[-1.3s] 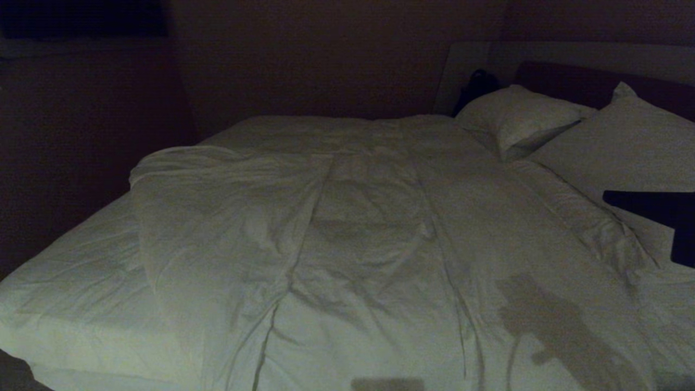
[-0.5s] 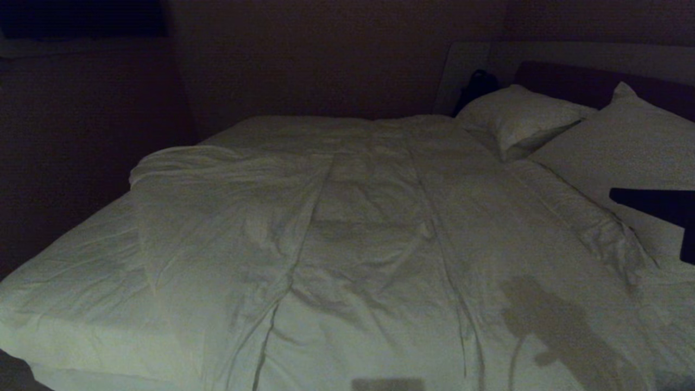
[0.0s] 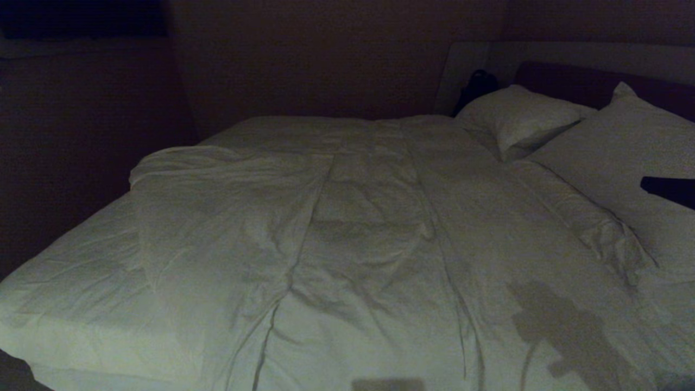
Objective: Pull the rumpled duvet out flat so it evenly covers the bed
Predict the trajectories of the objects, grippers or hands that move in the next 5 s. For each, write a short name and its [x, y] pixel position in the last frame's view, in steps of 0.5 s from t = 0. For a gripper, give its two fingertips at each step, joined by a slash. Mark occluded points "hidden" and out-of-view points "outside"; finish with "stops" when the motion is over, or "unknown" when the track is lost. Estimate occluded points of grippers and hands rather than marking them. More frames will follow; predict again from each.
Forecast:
robot's right gripper: [634, 177]/[634, 177] [662, 166]/[662, 165] outside outside outside stops

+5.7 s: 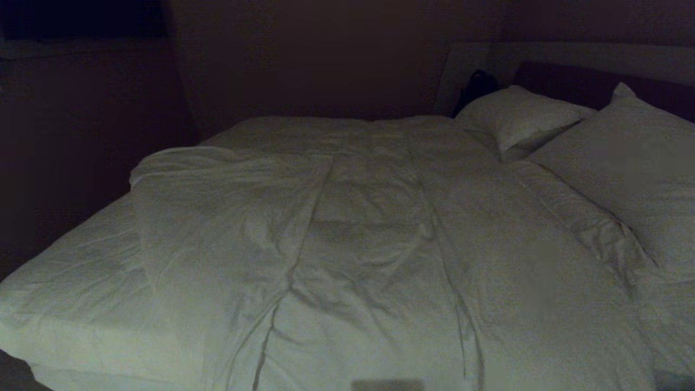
white duvet: [386, 252] [386, 252] [386, 252] [386, 252] [386, 252] [386, 252] [386, 252] [386, 252] [386, 252] [386, 252] [415, 252]

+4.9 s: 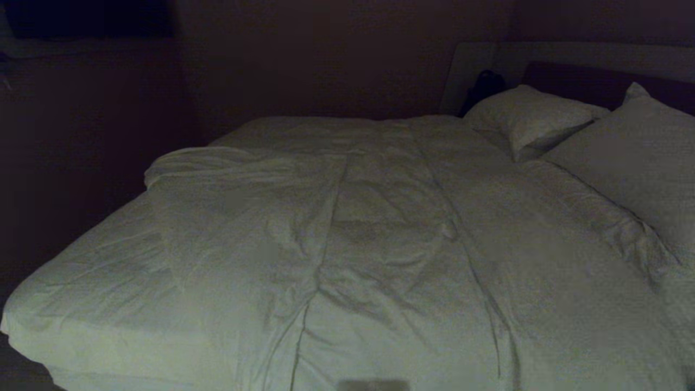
white duvet: [410, 252] [447, 252] [470, 249] [489, 244] [501, 241] [513, 237] [523, 231] [533, 226] [540, 223] stops

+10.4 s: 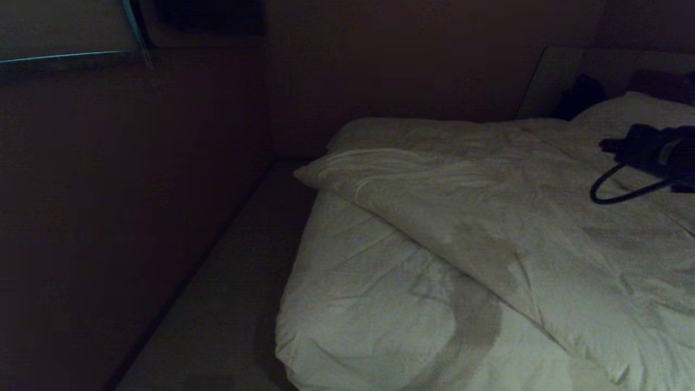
robot's right gripper: [596, 142]/[596, 142] [562, 174]/[562, 174] [580, 188]/[580, 188] [581, 199]/[581, 199] [575, 211]/[575, 211] [563, 220]/[570, 223] [546, 224]/[574, 234] [539, 227]/[574, 241] [531, 233]/[568, 248] [526, 240]/[563, 254] [524, 243]/[561, 258]

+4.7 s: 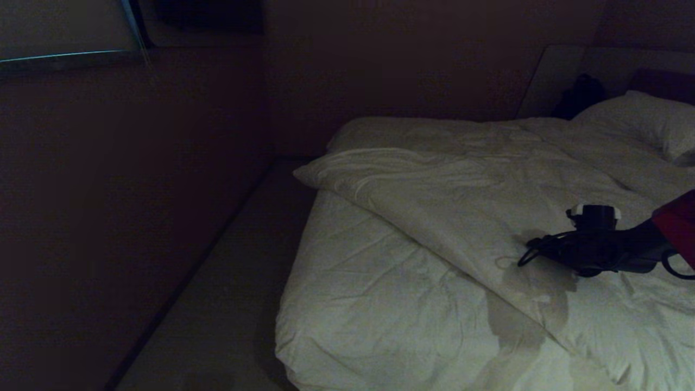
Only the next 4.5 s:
robot's right gripper: [525, 241]/[562, 256] [523, 245]/[560, 259] [522, 247]/[559, 261] [530, 249]/[552, 257] [543, 248]/[543, 248] [545, 236]/[545, 236] [520, 224]/[520, 224] [500, 222]/[500, 222] [506, 213]/[506, 213] [520, 208]/[520, 208]

